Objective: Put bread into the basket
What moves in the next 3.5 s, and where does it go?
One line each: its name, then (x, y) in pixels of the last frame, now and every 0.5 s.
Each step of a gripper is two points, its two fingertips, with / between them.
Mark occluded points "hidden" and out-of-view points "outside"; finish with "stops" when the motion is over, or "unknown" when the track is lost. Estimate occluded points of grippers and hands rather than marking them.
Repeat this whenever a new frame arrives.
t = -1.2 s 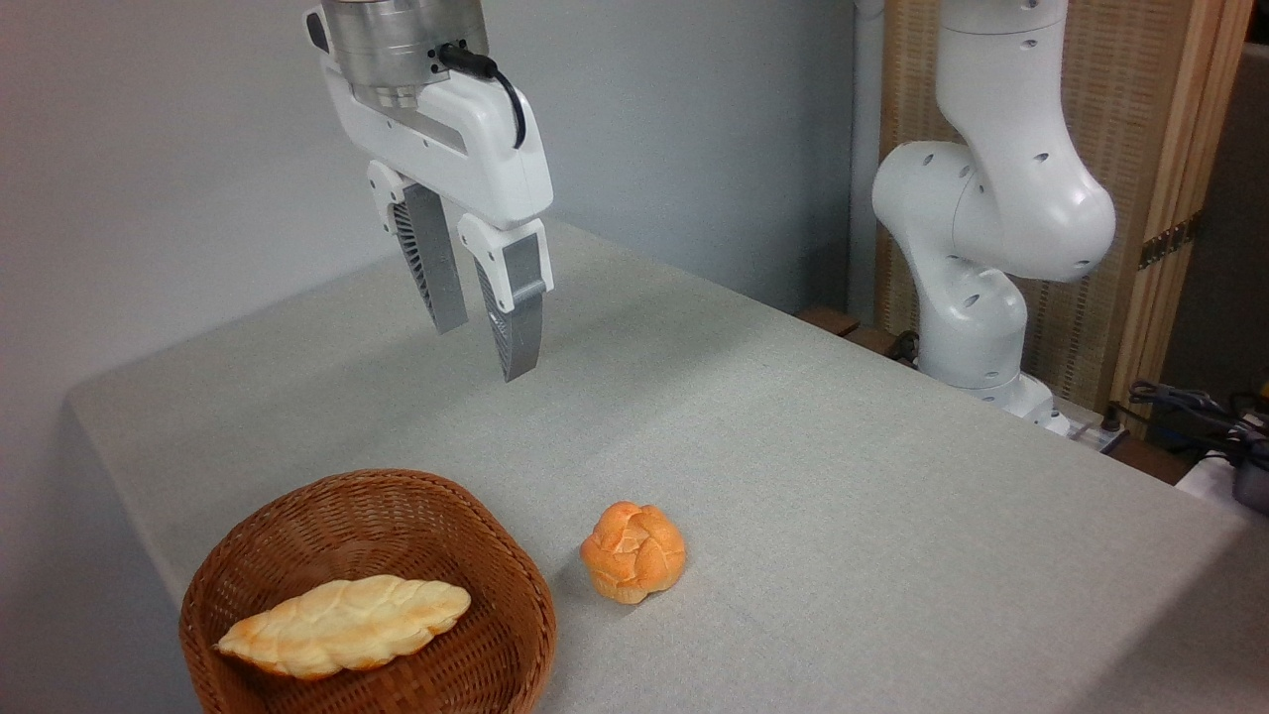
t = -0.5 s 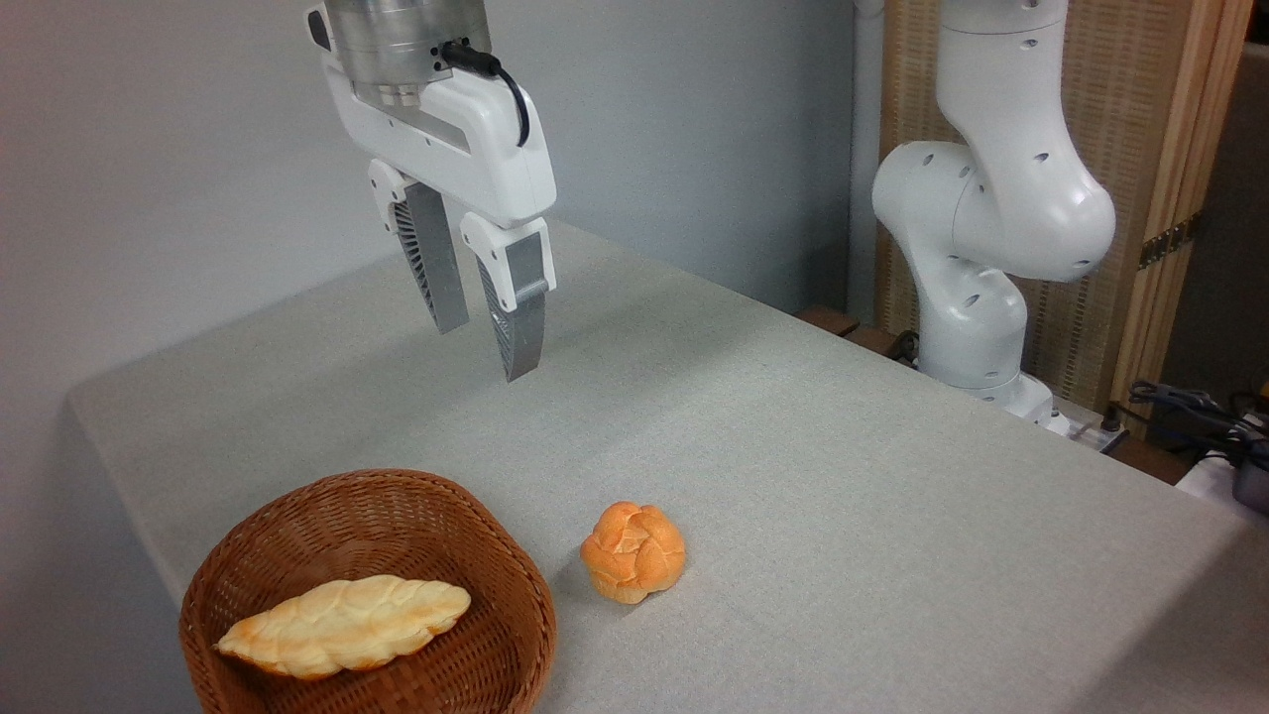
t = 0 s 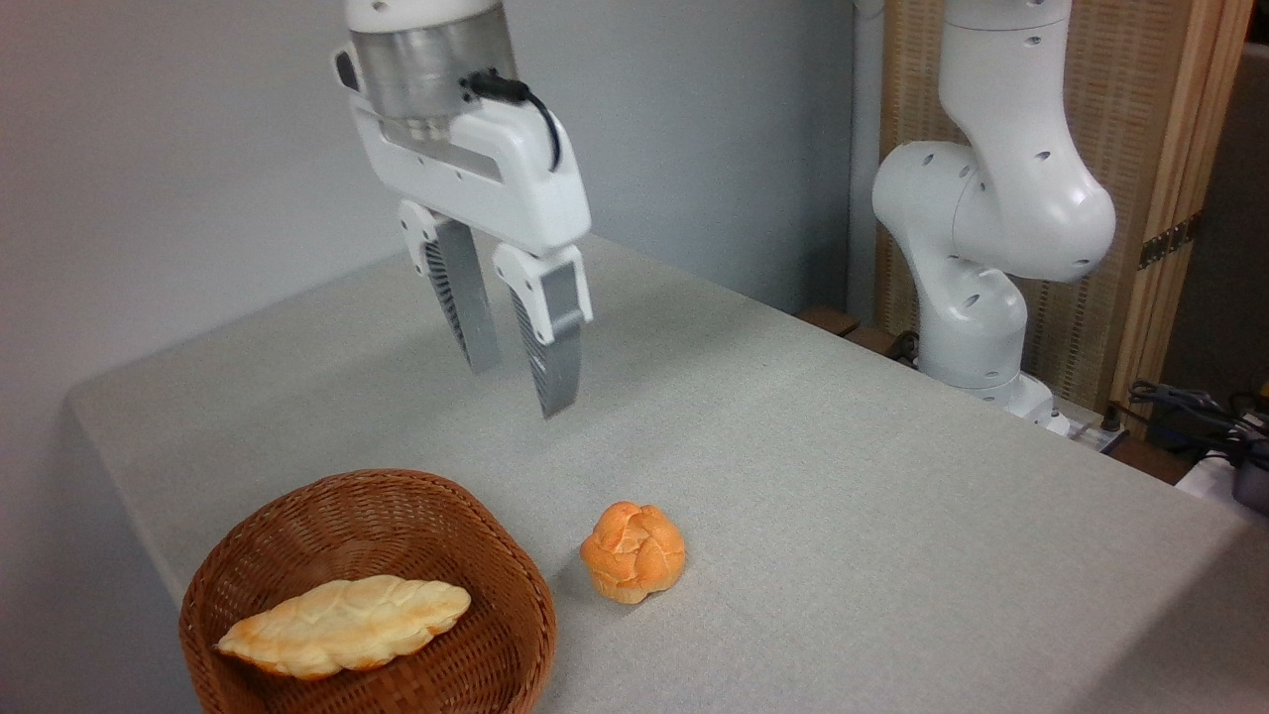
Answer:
round orange bread roll: (634, 551) (634, 551) (634, 551) (555, 543) (475, 534) (395, 526) (407, 537) (420, 549)
white robot gripper: (486, 369)/(559, 411) (552, 456)/(625, 502) (603, 543)/(672, 591) (530, 538)/(586, 578) (457, 533)/(499, 565) (385, 528)/(412, 551) (383, 452)/(431, 495) (381, 377)/(450, 438)

